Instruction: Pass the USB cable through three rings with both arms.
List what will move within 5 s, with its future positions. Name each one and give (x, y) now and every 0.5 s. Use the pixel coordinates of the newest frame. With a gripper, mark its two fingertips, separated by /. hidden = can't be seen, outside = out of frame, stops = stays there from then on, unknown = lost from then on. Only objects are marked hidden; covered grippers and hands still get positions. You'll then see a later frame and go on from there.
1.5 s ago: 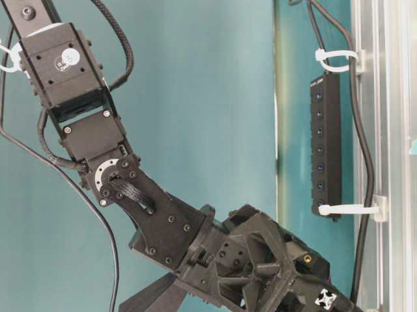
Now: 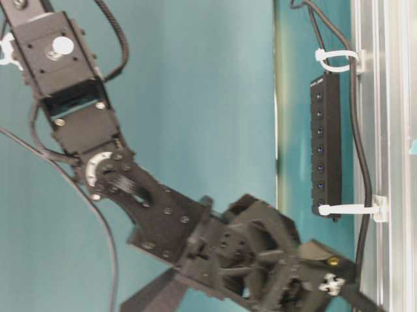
black USB cable: (360, 152) (362, 152) (365, 152) (369, 152) stops
black robot gripper: outside outside (272, 262)/(276, 255) (238, 223)/(244, 215) (225, 208)/(232, 199) (222, 210)/(231, 200) (222, 211)/(230, 201) (220, 212)/(229, 202) (218, 214)/(227, 204) stops

